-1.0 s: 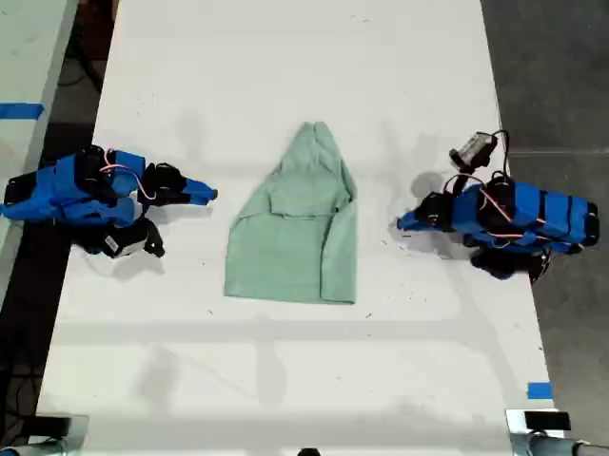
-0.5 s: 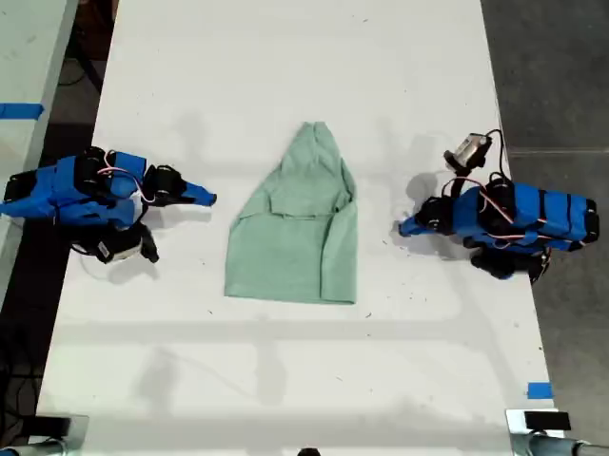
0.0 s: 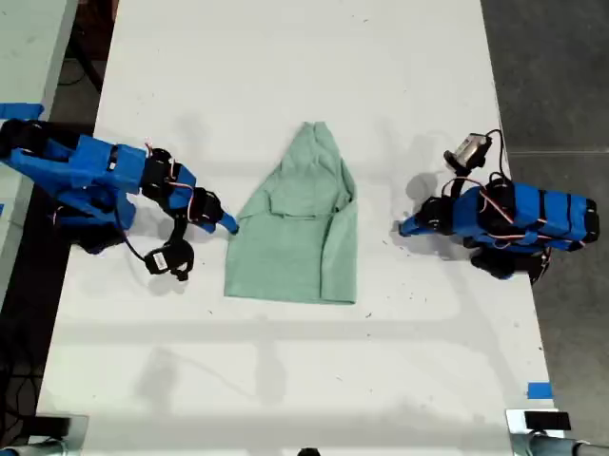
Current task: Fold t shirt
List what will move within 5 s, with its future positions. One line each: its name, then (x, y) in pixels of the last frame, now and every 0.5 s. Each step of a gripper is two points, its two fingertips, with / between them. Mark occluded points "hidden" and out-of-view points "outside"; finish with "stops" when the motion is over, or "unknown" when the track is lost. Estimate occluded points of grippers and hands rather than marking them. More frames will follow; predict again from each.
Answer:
light green t-shirt: (298, 232) (298, 232) (296, 227) (301, 222) stops
robot's left gripper: (226, 229)/(238, 230) (241, 243)/(248, 244) (257, 225)/(258, 225) (308, 229)/(311, 229) (304, 223)/(304, 223) (230, 183)/(230, 183) (219, 202)/(219, 202) (218, 197)/(218, 197) stops

